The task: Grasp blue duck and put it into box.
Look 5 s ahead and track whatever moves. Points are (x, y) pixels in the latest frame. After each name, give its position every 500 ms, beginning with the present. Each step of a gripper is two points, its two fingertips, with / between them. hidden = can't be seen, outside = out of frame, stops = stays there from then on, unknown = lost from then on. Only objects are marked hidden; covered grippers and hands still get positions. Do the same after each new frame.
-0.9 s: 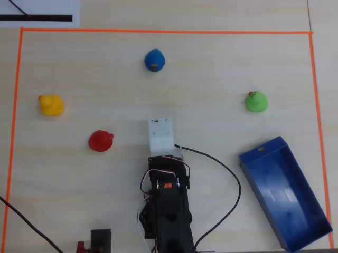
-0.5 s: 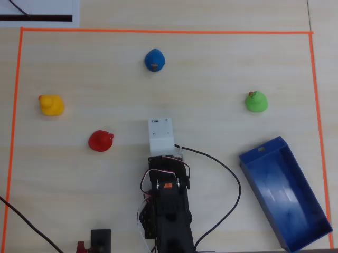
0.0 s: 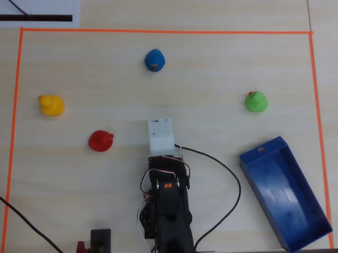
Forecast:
gripper: (164, 158)/(164, 158) (164, 158)/(164, 158) (164, 158)/(164, 158) (164, 158)/(164, 158) (166, 145)/(166, 145) (164, 74)/(146, 73) (160, 34)/(129, 32) (159, 43)/(131, 42) (168, 52)/(141, 52) (167, 57)/(144, 58) (170, 60)/(165, 60)

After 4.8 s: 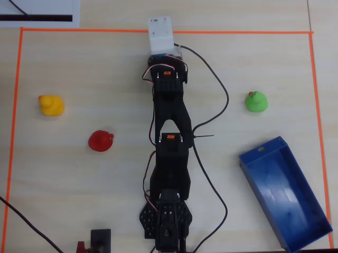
blue rubber duck: (160, 62) hidden hidden hidden hidden hidden (270, 188) stops
gripper: (168, 59)/(157, 60) (196, 40)/(192, 40) (293, 124)/(291, 121) (299, 203)/(298, 200) (299, 216)/(299, 213) (298, 215)/(296, 201) outside (179, 89)/(179, 89) (166, 152)/(166, 152) (164, 160)/(164, 160) (164, 158)/(164, 158)

